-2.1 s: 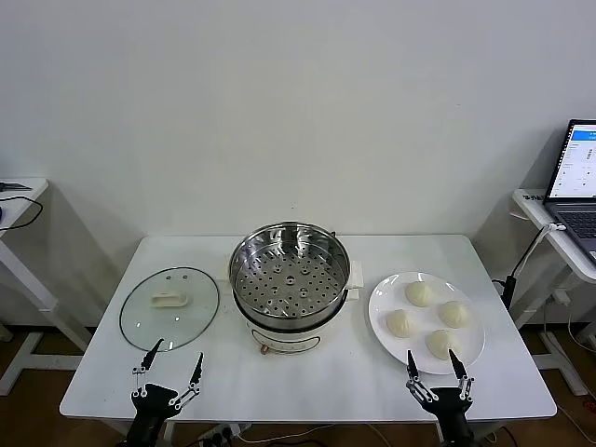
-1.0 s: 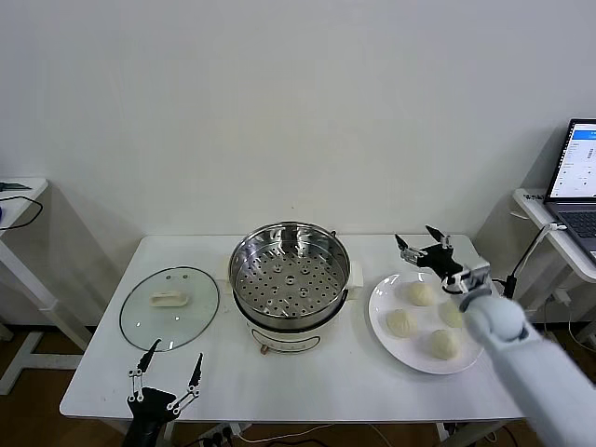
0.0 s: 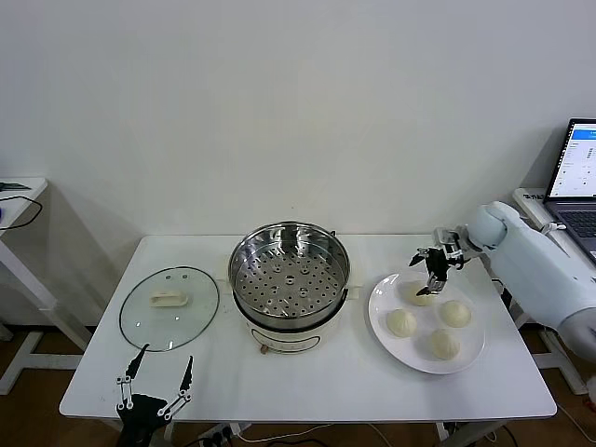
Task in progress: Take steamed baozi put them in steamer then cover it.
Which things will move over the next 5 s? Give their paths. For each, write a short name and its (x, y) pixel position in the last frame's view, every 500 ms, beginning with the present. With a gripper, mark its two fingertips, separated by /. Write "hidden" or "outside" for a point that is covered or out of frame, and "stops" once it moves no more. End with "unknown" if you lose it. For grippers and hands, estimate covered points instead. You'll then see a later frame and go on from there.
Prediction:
white baozi: (420, 293) (420, 293) (420, 293) (415, 285) (399, 249) (334, 216) (304, 241) (292, 252) (287, 256) stops
robot's left gripper: (145, 345)/(192, 357) (149, 349)/(195, 361) (146, 349)/(193, 361) (142, 347)/(189, 358) (146, 339)/(194, 351) (147, 335)/(195, 347) (139, 334)/(188, 344) stops
robot's right gripper: (415, 269)/(422, 298) (419, 274)/(429, 303) (422, 279)/(431, 306) (419, 277)/(428, 300) (383, 224)/(399, 246) (316, 214)/(343, 228) (291, 241)/(319, 247) (280, 250)/(307, 255) (277, 250)/(309, 257) (304, 221)/(334, 241) (393, 247)/(409, 278)

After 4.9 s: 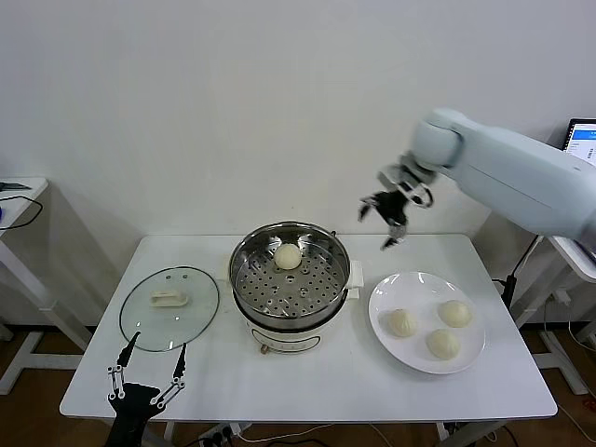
white baozi: (401, 322) (401, 322) (401, 322) (400, 322) (402, 308) (376, 258) (316, 253) (274, 270) (263, 282) stops
robot's right gripper: (381, 233)/(399, 263) (407, 288)/(419, 320) (401, 303)/(410, 334) (398, 309)/(405, 336) (400, 294)/(408, 318) (365, 239)/(381, 264) (300, 246)/(317, 271) (265, 262)/(279, 286) (255, 270)/(269, 296) (269, 256)/(287, 285) (376, 248)/(397, 277)

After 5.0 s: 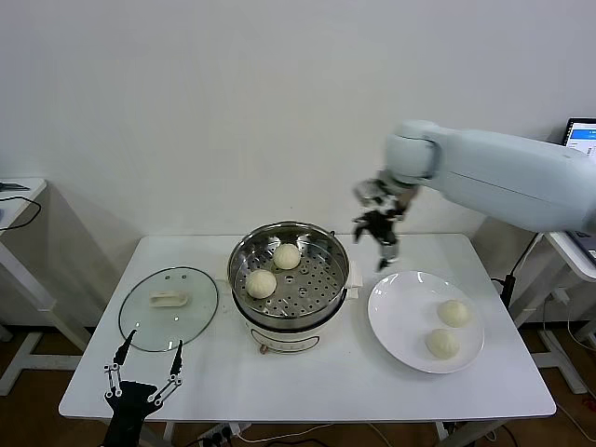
white baozi: (443, 344) (443, 344) (443, 344) (443, 344) (443, 341) (409, 286) (348, 251) (312, 272) (304, 293) (301, 302) (300, 302)
robot's right gripper: (376, 248)/(397, 277) (430, 301)/(450, 333) (440, 322)/(458, 354) (440, 327)/(456, 359) (437, 330)/(449, 355) (404, 274)/(421, 298) (329, 241)/(357, 257) (294, 277)/(325, 278) (290, 299)/(321, 294) (287, 307)/(321, 299) (286, 274)/(323, 277)

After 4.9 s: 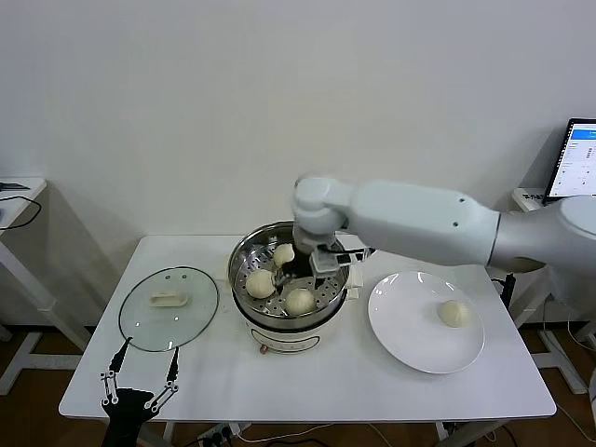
white baozi: (454, 314) (454, 314) (454, 314) (454, 314) (454, 313) (445, 303) (396, 260) (344, 239) (327, 254) (318, 267) (316, 273)
robot's right gripper: (283, 289)/(320, 286) (350, 228)/(377, 254) (431, 258)/(446, 288) (451, 289)/(463, 319) (452, 298)/(463, 327) (454, 296)/(463, 317) (406, 240)/(418, 263) (340, 230)/(354, 253) (315, 247)/(329, 268) (315, 258)/(329, 279) (314, 258)/(330, 284)

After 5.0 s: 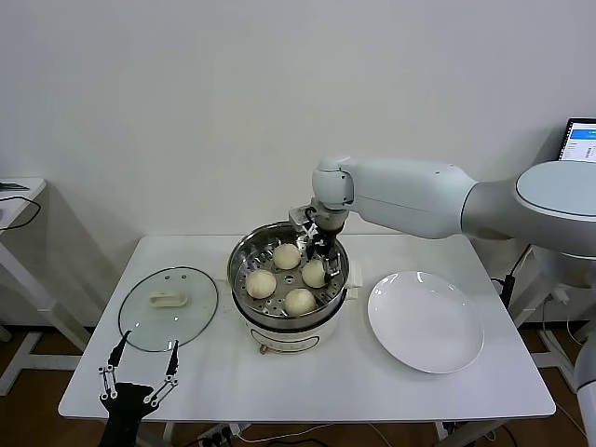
robot's left gripper: (127, 331)/(177, 341) (126, 328)/(177, 337) (114, 298)/(167, 309) (111, 273)/(162, 285) (119, 285)/(153, 302) (136, 294)/(156, 313) (156, 288)/(170, 307) (159, 284)/(170, 303) (159, 278)/(169, 297) (160, 273)/(170, 293) (163, 275)/(169, 288)
robot's right gripper: (314, 258)/(330, 284) (313, 248)/(331, 276) (302, 166)/(298, 205) (383, 152)/(350, 174) (426, 226)/(389, 233) (439, 251)/(401, 255) (442, 264)/(404, 266) (442, 269)/(404, 272) stops

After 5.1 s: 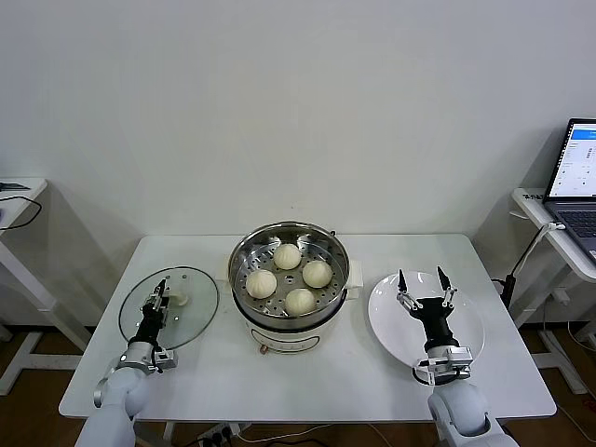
glass lid with white handle: (169, 309) (167, 309) (129, 283) (171, 242) (243, 248) (279, 259) (287, 267) stops
robot's left gripper: (164, 277)/(169, 288) (165, 282)/(167, 285) (128, 256)/(130, 259) (152, 210)/(155, 213) (244, 207)/(246, 211) (275, 223)/(276, 227) (284, 231)/(285, 235) (289, 232)/(290, 236) stops
robot's right gripper: (441, 269)/(403, 271) (441, 268)/(403, 271) (443, 268)/(405, 271) (452, 271)/(414, 272) (460, 276)/(421, 277) stops

